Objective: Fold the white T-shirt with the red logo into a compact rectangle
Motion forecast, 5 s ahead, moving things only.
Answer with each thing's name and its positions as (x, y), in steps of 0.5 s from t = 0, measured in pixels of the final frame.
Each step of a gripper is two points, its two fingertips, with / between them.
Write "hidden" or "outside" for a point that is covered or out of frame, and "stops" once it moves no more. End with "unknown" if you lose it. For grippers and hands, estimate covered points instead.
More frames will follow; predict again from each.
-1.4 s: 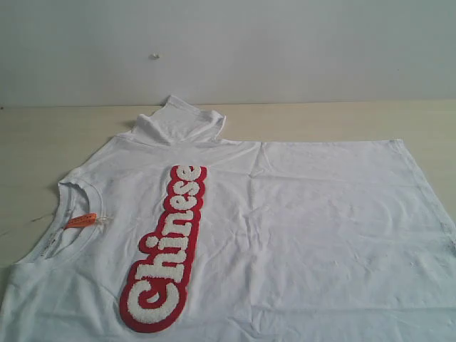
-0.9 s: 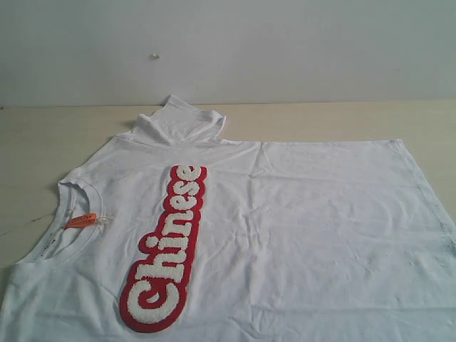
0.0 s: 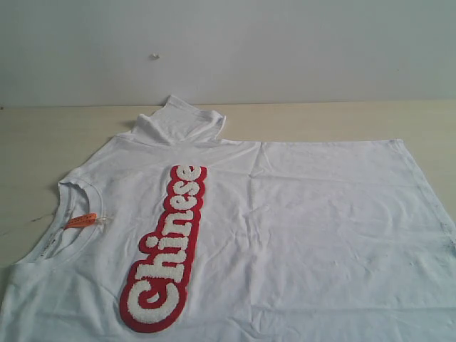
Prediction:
robot's left gripper: outside outside outside outside outside outside (65, 98)/(66, 98) (79, 110)/(79, 111) (84, 135)/(84, 136) (81, 170)/(81, 171) (55, 250)/(55, 251)

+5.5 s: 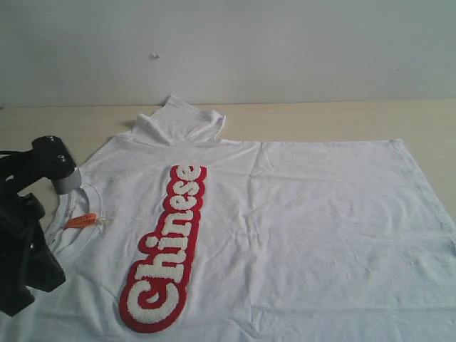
robot's left gripper: (59, 285)/(60, 286) (74, 262)/(74, 263) (88, 228)/(88, 228) (87, 237)/(87, 237) (83, 220)/(83, 220) (92, 227)/(92, 228) (100, 204)/(100, 244) (112, 184)/(121, 224) (100, 177)/(103, 230) (100, 193)/(80, 249) (100, 193)/(80, 249)
robot's right gripper: outside outside outside outside (417, 197)/(417, 197) (412, 215)/(412, 214) (408, 244)/(414, 185) (414, 248)/(411, 186) (417, 246)/(407, 183) (418, 257)/(402, 197) (425, 267)/(410, 208)

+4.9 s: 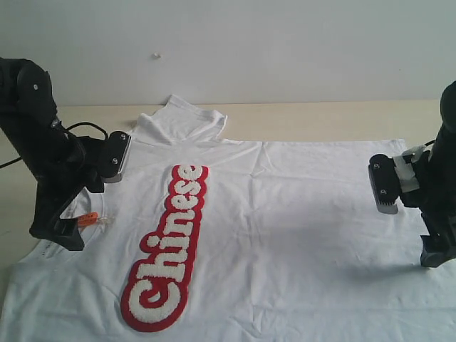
white T-shirt with red logo: (235, 244) (235, 244) (238, 244) (240, 244) (231, 215) (219, 180) (207, 159) (196, 198) (178, 246) (202, 274) (212, 267)
robot's left gripper: (100, 193)/(79, 249) (102, 204)/(82, 259) (104, 214)/(84, 268) (100, 234)/(97, 244) (83, 205)/(82, 207) (39, 106)/(39, 110) outside outside outside outside (11, 197)/(12, 200)
robot's right gripper: (426, 267)/(410, 208) (425, 274)/(412, 228) (416, 248)/(416, 246) (416, 247)/(416, 246) (413, 188)/(412, 186) (446, 110)/(446, 108) outside outside outside outside (431, 193)/(431, 191)

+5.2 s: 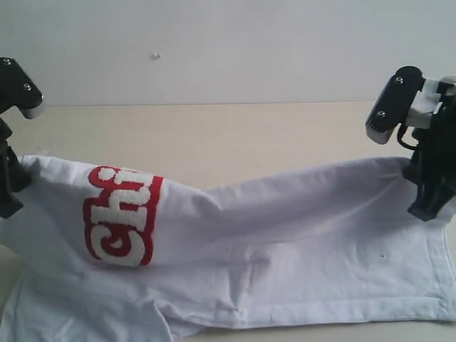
white T-shirt with red logo: (211, 252) (194, 242) (187, 239) (187, 239) (187, 239) (187, 239) (187, 239) (184, 233) stops
robot's left gripper: (21, 182)/(23, 185) (60, 176)/(61, 178) (64, 161)/(73, 170) (30, 135)/(75, 173) (45, 158)/(80, 184) (61, 209)/(62, 209) (81, 223)/(82, 223) (83, 221)/(83, 221) (85, 245)/(85, 245) (88, 301)/(93, 319) (88, 337)/outside
robot's right gripper: (410, 177)/(411, 175) (387, 178)/(391, 172) (374, 190)/(397, 151) (368, 188)/(390, 150) (350, 168)/(351, 167) (359, 198)/(359, 198) (351, 205)/(351, 205) (339, 202)/(340, 202) (335, 181)/(335, 181) (339, 190)/(340, 190) (340, 192)/(341, 192)

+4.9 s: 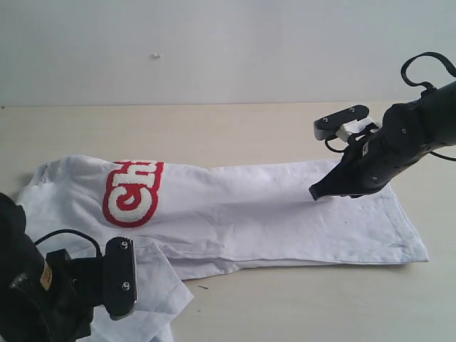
white T-shirt with red logo: (184, 229) (185, 230) (188, 232) (212, 222) stops
robot's left gripper: (86, 341)/outside outside outside (128, 189)/(127, 193) (180, 158)/(180, 202) (78, 175)/(79, 175) (24, 182)/(24, 182) (135, 201)/(135, 201) (133, 221)/(134, 221) (30, 174)/(47, 169) outside/(24, 201)

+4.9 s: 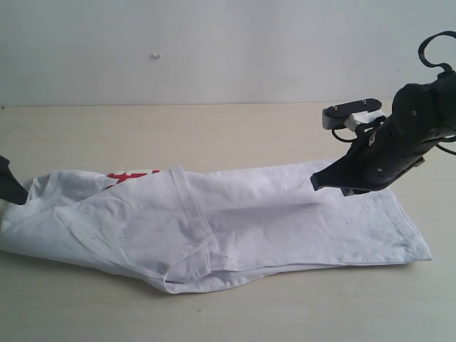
white T-shirt with red logo: (212, 224) (213, 224) (217, 223) (221, 223) (224, 224) (223, 218) (209, 209) (220, 205) (252, 208) (270, 213) (272, 220)
robot's left gripper: outside/(25, 199) outside/(32, 219) (29, 234)/(59, 215) (46, 220)/(70, 201) (60, 227)/(80, 212) (71, 218)/(76, 216) (35, 155)/(40, 153) (111, 126)/(116, 124) (225, 118)/(232, 118) (303, 168)/(325, 173) (240, 150)/(261, 157)
robot's right gripper: (343, 191)/(343, 191) (342, 191)/(343, 191) (342, 192)/(342, 192) (342, 192)/(342, 192) (342, 193)/(342, 193) (345, 188)/(345, 188) (366, 174)/(366, 174) (370, 173)/(370, 173) (399, 158)/(399, 158) (400, 159)/(400, 158) (385, 169)/(385, 169)

